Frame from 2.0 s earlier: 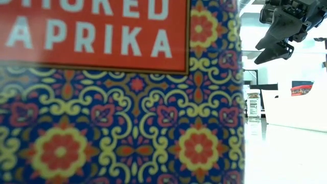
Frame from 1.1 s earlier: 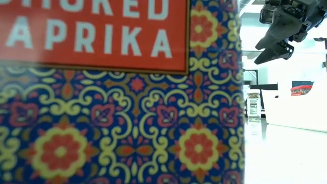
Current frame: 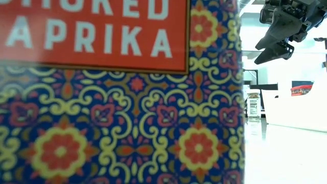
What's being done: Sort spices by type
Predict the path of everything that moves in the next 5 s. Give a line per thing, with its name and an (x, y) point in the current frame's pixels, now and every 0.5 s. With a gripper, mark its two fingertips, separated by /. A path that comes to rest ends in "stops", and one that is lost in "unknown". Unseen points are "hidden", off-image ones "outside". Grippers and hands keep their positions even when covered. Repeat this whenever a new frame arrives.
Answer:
robot's left gripper: (86, 93)/(102, 93) (89, 93)/(104, 93) (88, 99)/(103, 99) (88, 99)/(101, 99) (87, 97)/(97, 97) (89, 65)/(99, 62) (72, 36)/(81, 27) (23, 7)/outside outside outside outside
robot's right gripper: (254, 49)/(254, 63) (254, 49)/(254, 63) (254, 49)/(254, 63) (254, 49)/(254, 63) (251, 49)/(252, 63) (248, 48)/(248, 62) (246, 43)/(246, 59) (238, 25)/(238, 46) stops

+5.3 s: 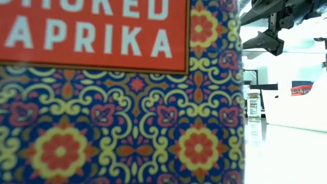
robot's left gripper: outside outside outside outside (82, 28)/(93, 26) (99, 51)/(107, 51) (101, 67)/(104, 66) (99, 81)/(98, 82) (95, 82)/(95, 83) (89, 86)/(90, 86) (88, 67)/(88, 67)
robot's right gripper: (237, 26)/(239, 48) (237, 26)/(239, 48) (237, 26)/(239, 48) (239, 26)/(238, 48) (239, 26)/(239, 48) (238, 31)/(240, 52) (226, 43)/(233, 59) (224, 47)/(232, 62) (224, 47)/(232, 62) (224, 47)/(232, 62) (225, 49)/(234, 64)

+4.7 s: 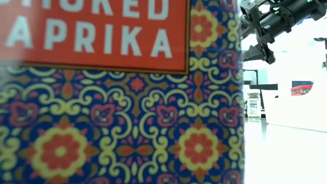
robot's left gripper: (88, 85)/(88, 85) (89, 46)/(89, 46) (77, 25)/(77, 25) (48, 57)/(48, 57) (39, 69)/(39, 69) (44, 75)/(44, 75) (43, 76)/(43, 76) (42, 75)/(42, 75) (45, 71)/(45, 71) (45, 71)/(47, 71) (62, 56)/(65, 55)
robot's right gripper: (224, 47)/(232, 62) (227, 52)/(236, 66) (227, 50)/(235, 65) (231, 46)/(237, 63) stops

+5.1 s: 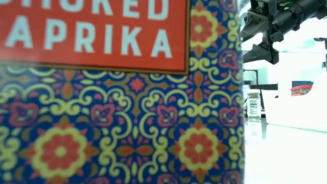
red-lidded spice container: hidden hidden hidden hidden hidden hidden hidden hidden (259, 19) (299, 61) (323, 95)
robot's left gripper: (68, 52)/(71, 51) (96, 38)/(98, 35) (118, 34)/(118, 31) (118, 18)/(115, 12) (99, 1)/outside (91, 8)/outside (91, 8)/outside (90, 9)/outside (90, 10)/(85, 2) (92, 12)/(87, 4) (92, 12)/(87, 4)
robot's right gripper: (231, 45)/(237, 62) (235, 48)/(237, 62) (229, 27)/(229, 44) (187, 22)/(194, 35) (152, 51)/(162, 59) (160, 90)/(169, 90) (160, 90)/(165, 91) (186, 5)/(188, 15) outside/(268, 5) outside/(314, 56) outside

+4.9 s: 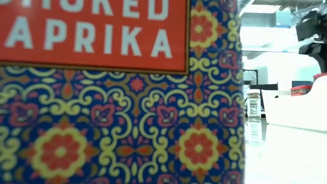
robot's left gripper: (92, 12)/(87, 4) (92, 12)/(87, 4) (92, 12)/(87, 4) (92, 12)/(87, 4) (91, 13)/(87, 5) (87, 11)/(81, 2) (88, 12)/(83, 4) (93, 12)/(89, 4) (97, 7)/outside outside outside
robot's right gripper: outside outside outside/(326, 92) outside outside outside outside outside outside outside outside

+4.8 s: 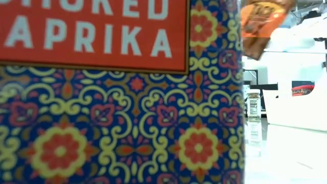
robot's left gripper: outside outside outside outside (204, 1)/outside outside (201, 1)/(201, 1) (148, 7)/(148, 7) (106, 20)/(106, 20) (88, 40)/(88, 40) (76, 55)/(76, 55)
robot's right gripper: outside (230, 1)/(230, 1) outside (216, 1)/(216, 1) outside outside outside/(206, 3) (222, 7)/(218, 15) (213, 6)/(212, 16) (199, 0)/(200, 11) outside/(192, 6)

